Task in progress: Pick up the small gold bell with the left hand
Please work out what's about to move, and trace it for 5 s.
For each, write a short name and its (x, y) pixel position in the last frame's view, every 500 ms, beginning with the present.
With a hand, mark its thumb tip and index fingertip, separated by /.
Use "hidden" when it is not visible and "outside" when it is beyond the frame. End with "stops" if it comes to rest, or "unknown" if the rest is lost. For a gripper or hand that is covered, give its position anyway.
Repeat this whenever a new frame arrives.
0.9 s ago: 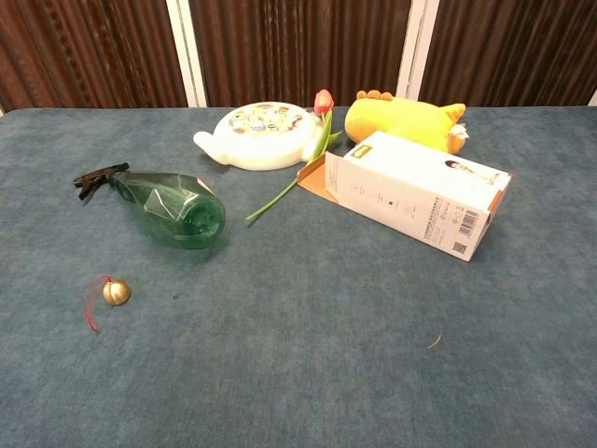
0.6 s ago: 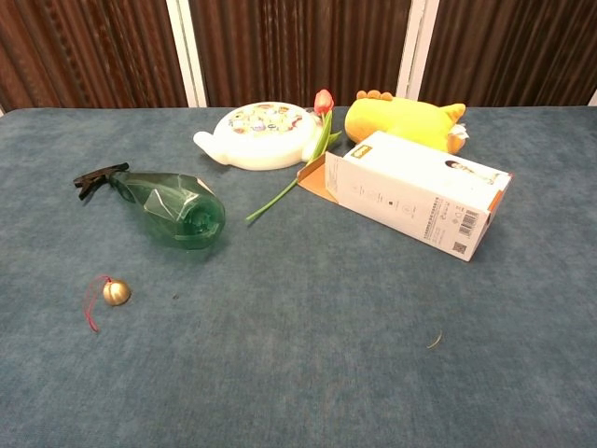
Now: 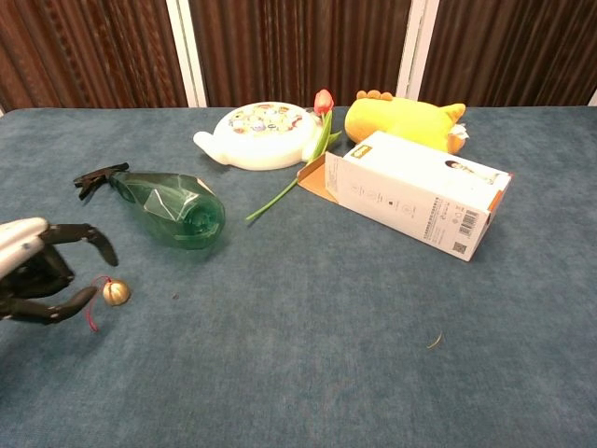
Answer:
small gold bell with red string: (116, 293) (116, 293) (116, 293) (116, 293) (117, 293) (115, 284) (98, 263) (93, 257) (98, 270) (102, 284) (104, 292)
left robot hand: (95, 289)/(115, 263) (105, 287)/(116, 272) (107, 287)/(112, 276) (108, 287)/(110, 278) (110, 287)/(109, 280) (107, 276)/(104, 270) (89, 255)/(85, 249) (82, 248)/(79, 242) (88, 259)/(86, 251) (89, 274)/(99, 258) (90, 283)/(106, 262)

